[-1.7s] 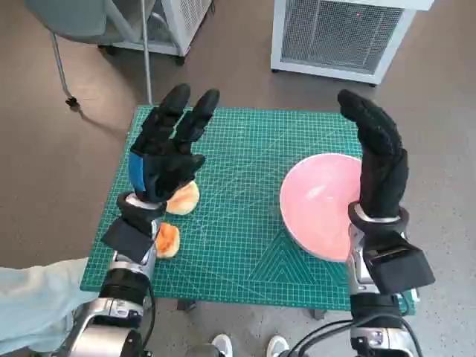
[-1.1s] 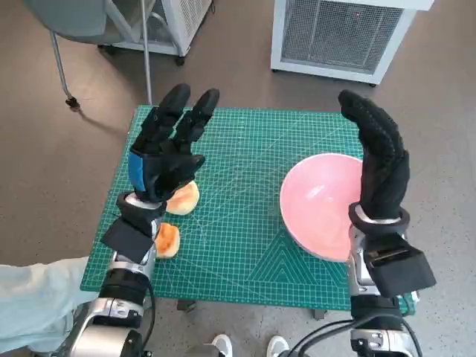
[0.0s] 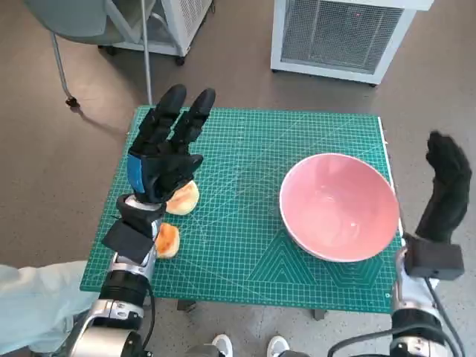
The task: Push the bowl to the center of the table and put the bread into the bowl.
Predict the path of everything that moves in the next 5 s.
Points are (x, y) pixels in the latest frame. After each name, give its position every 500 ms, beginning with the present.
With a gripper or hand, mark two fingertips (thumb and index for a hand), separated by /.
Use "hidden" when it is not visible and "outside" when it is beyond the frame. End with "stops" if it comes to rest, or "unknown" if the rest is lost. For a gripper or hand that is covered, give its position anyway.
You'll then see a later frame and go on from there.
pink bowl: (339, 208) (339, 208) (339, 208) (317, 200) (289, 190) (276, 187) (263, 184) stops
left gripper: (200, 158)/(181, 87) (199, 158)/(180, 87) (197, 157)/(178, 86) (191, 158)/(170, 87) (184, 159)/(163, 89) (179, 161)/(157, 90) (173, 165)/(151, 93) (146, 192)/(140, 123) (119, 220)/(129, 152) (128, 244)/(149, 183) (148, 253)/(171, 197)
hand on the right: (469, 170)/(436, 135) (449, 184)/(420, 156) (430, 195)/(404, 176) (409, 173)/(381, 156) (388, 150)/(357, 134) (376, 135)/(346, 122) (364, 121)/(336, 109) (389, 138)/(342, 101) (413, 154)/(347, 93) (414, 155)/(344, 91) (412, 153)/(342, 90)

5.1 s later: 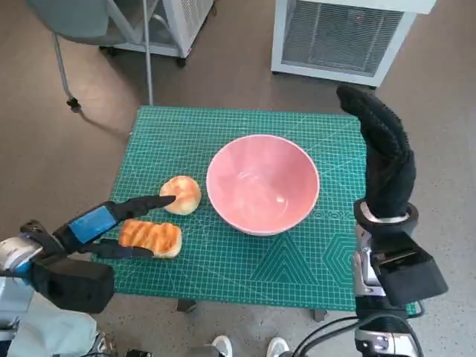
long ridged bread: (150, 238) (150, 238) (149, 235) (148, 233) (149, 230) (153, 213) (189, 171) (241, 155) (264, 159) (266, 173) (261, 191)
left gripper: (152, 254)/(175, 199) (158, 259)/(180, 210) (157, 256)/(179, 216) (156, 253)/(178, 221) (156, 251)/(179, 222) (160, 239)/(184, 203) (196, 203)/(222, 160) (246, 187)/(279, 148) (267, 186)/(303, 154) (268, 191)/(305, 159) (257, 192)/(293, 136)
hand on the right: (411, 152)/(341, 90) (414, 155)/(344, 91) (415, 155)/(345, 91) (416, 154)/(346, 91) (418, 153)/(347, 91) (421, 151)/(349, 90) (427, 151)/(354, 89) (432, 152)/(358, 89) (438, 156)/(364, 91) (444, 161)/(370, 93) (442, 163)/(369, 95)

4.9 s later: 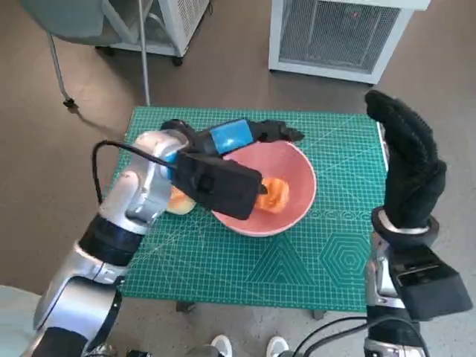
round bread bun: (183, 193) (183, 193) (183, 193) (183, 193) (183, 193) (183, 193) (183, 193) (182, 196) (185, 175) (205, 132) (235, 134)
left gripper: (266, 191)/(303, 137) (221, 194)/(255, 133) (176, 196)/(207, 129) (162, 200)/(190, 134) (168, 204)/(193, 147) (173, 208)/(197, 159) (177, 211)/(200, 170) (176, 214)/(201, 177) (175, 192)/(204, 162) (193, 152)/(224, 117) (222, 155)/(257, 122)

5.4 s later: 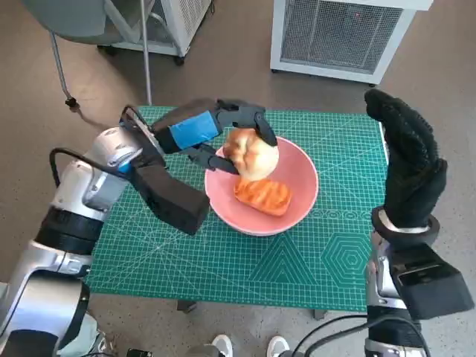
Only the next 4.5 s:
round bread bun: (251, 153) (248, 172) (263, 205) (251, 213) stops
left gripper: (238, 172)/(274, 144) (235, 184)/(272, 145) (238, 181)/(278, 131) (223, 158)/(255, 87) (196, 133)/(193, 36) (178, 129)/(144, 25) (180, 138)/(143, 38) (191, 148)/(157, 51) (201, 148)/(161, 52) (205, 149)/(167, 53)
hand on the right: (444, 161)/(370, 94) (447, 161)/(372, 93) (449, 161)/(373, 91) (459, 148)/(378, 76) (467, 133)/(378, 58) (464, 119)/(371, 46) (457, 112)/(365, 42) (450, 109)/(360, 40) (449, 108)/(359, 40) (445, 107)/(357, 41)

